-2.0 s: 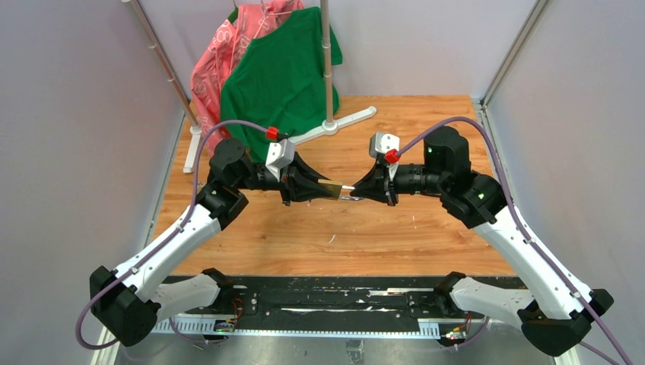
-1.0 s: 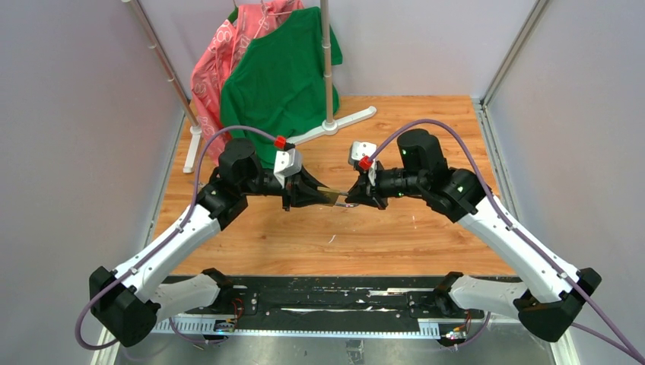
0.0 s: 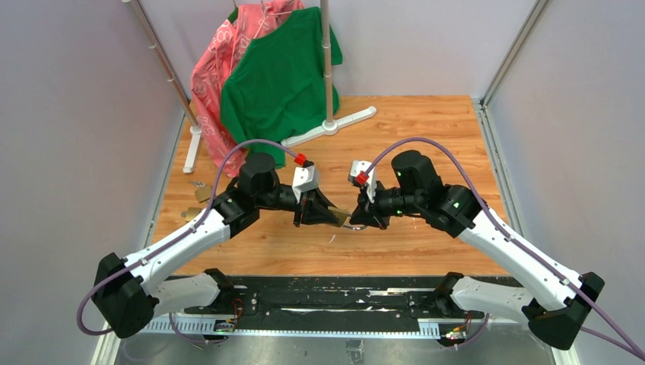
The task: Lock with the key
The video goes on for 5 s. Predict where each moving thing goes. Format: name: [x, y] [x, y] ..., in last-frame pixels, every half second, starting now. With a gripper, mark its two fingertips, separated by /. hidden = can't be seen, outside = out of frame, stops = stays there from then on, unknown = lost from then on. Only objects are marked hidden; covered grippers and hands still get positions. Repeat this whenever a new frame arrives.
brass padlock: [344, 218] [339, 208] [332, 194] [320, 185] [308, 179] [305, 177] [306, 177] [320, 173] [329, 173] [329, 176] [329, 179]
robot's left gripper: [341, 217]/[341, 219] [344, 218]/[344, 220] [331, 195]/[331, 198] [311, 174]/[311, 176] [301, 177]/[302, 179] [304, 179]/[304, 181] [303, 179]/[304, 182] [306, 174]/[306, 202] [296, 162]/[309, 199] [318, 166]/[324, 197] [331, 173]/[333, 188]
robot's right gripper: [347, 218]/[347, 218] [350, 219]/[351, 219] [345, 206]/[350, 177] [354, 146]/[378, 134] [325, 163]/[334, 152] [320, 176]/[325, 165] [315, 174]/[315, 173] [326, 167]/[327, 166] [335, 170]/[336, 169] [345, 171]/[345, 170] [344, 168]/[344, 166]

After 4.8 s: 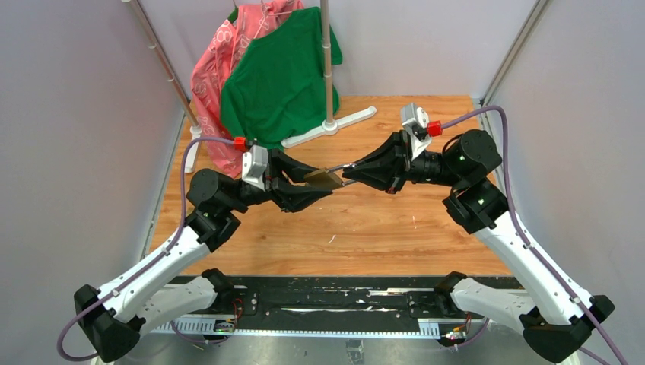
brass padlock: [329, 178] [330, 179] [332, 180] [335, 183] [336, 186] [335, 190] [333, 194] [333, 194] [332, 193] [331, 186] [330, 180]
robot's left gripper: [330, 173]/[332, 188] [333, 180]/[333, 183] [334, 186]/[334, 189] [338, 189]/[338, 193] [338, 190]/[338, 194] [332, 197]/[332, 201] [331, 199]/[331, 203] [331, 199]/[331, 203] [332, 198]/[331, 201] [331, 193]/[331, 197] [331, 185]/[331, 188]
robot's right gripper: [343, 170]/[343, 168] [344, 165]/[344, 163] [345, 167]/[345, 166] [345, 171]/[345, 170] [346, 173]/[346, 171] [356, 193]/[361, 159] [358, 201]/[359, 184] [358, 196]/[358, 193] [357, 190]/[357, 190] [352, 183]/[352, 183] [349, 175]/[349, 174]

